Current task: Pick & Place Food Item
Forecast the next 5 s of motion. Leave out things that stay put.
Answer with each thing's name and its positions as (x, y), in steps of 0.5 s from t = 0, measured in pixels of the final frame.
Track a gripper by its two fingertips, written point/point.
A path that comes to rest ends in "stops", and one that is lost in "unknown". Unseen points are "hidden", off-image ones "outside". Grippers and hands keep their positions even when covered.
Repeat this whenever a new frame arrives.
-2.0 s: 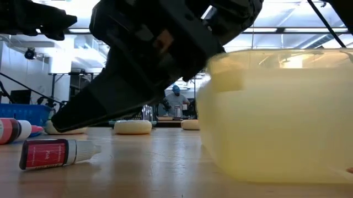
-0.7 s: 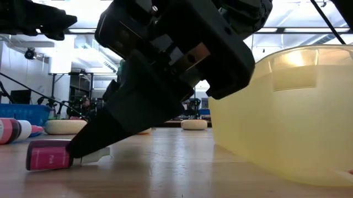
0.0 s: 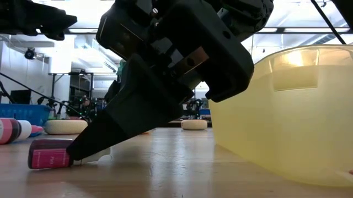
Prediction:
small pink food coloring bottle with white cap: (67, 153) (71, 151) (80, 121) (117, 93) (164, 63) (191, 47) (200, 28) (222, 17) (252, 42) hidden hidden
robot's right gripper: (73, 156)/(72, 157) (73, 153)/(73, 153) (87, 117)/(86, 120) (122, 92)/(120, 96) (180, 60)/(176, 65) (193, 43)/(192, 46) (196, 28)/(197, 29) (221, 17)/(224, 18) (251, 40)/(255, 40) (264, 71)/(268, 70) (266, 99)/(270, 98)

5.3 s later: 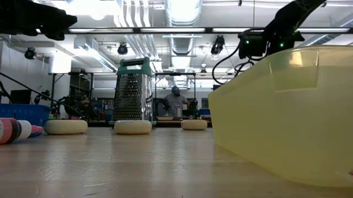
robot's right gripper: (266, 110)/(270, 110) (275, 119)/(280, 119) (280, 123)/(286, 123) (278, 123)/(284, 123) (276, 123)/(282, 123) (274, 122)/(279, 122) (273, 122)/(279, 122) (272, 122)/(277, 122) (270, 121)/(275, 121) (269, 123)/(278, 123) (266, 122)/(281, 123)

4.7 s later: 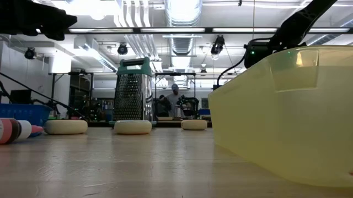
robot's right gripper: (267, 123)/(279, 123) (265, 122)/(281, 123) (265, 122)/(280, 123) (265, 122)/(279, 122) (244, 100)/(258, 103) (214, 41)/(222, 50) (187, 22)/(192, 33) (144, 59)/(151, 65) (147, 59)/(153, 63) (167, 23)/(169, 29) (222, 4)/(220, 14)

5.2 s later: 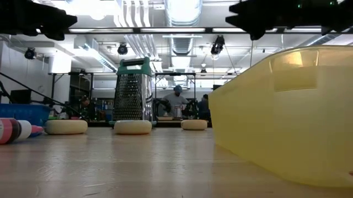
robot's left gripper: (76, 18)/(65, 12) (76, 12)/(65, 3) outside outside (75, 30)/(66, 12) (63, 45)/(67, 28) (53, 58)/(63, 42) (31, 69)/(48, 54) (11, 72)/(38, 60) (4, 78)/(26, 65) (19, 87)/(38, 75)
robot's right gripper: (228, 9)/(225, 19) (224, 27)/(221, 34) (219, 51)/(216, 56) (215, 54)/(214, 65) stops

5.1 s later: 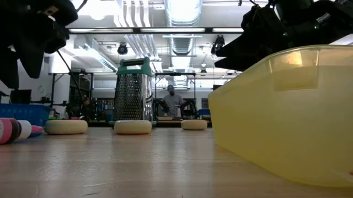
larger squeeze bottle with pink nozzle: (6, 131) (6, 131) (10, 131) (16, 131) (17, 131) (17, 131) (30, 107) (76, 72) (120, 42) (130, 33) (131, 33)
robot's left gripper: (17, 88)/(37, 78) outside outside outside/(11, 143) outside/(10, 146) outside/(7, 146) (17, 121)/(35, 118) (87, 86)/(97, 80) (123, 55)/(126, 51) (136, 46)/(135, 44) (136, 47)/(134, 46)

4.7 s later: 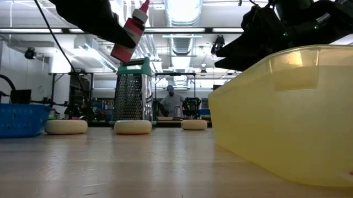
larger squeeze bottle with pink nozzle: (131, 33) (131, 33) (131, 34) (133, 31) (136, 26) (139, 21) (142, 18) stops
robot's left gripper: (136, 47)/(135, 45) (136, 47)/(135, 46) (136, 47)/(135, 46) (137, 46)/(137, 43) (149, 27)/(150, 22) (149, 31)/(149, 27) stops
robot's right gripper: (215, 55)/(214, 65) (215, 55)/(214, 65) (215, 55)/(214, 65) (212, 31)/(210, 42) (203, 10)/(201, 22) (155, 18)/(158, 24) (154, 18)/(157, 25) outside/(160, 7) outside/(153, 5) outside outside

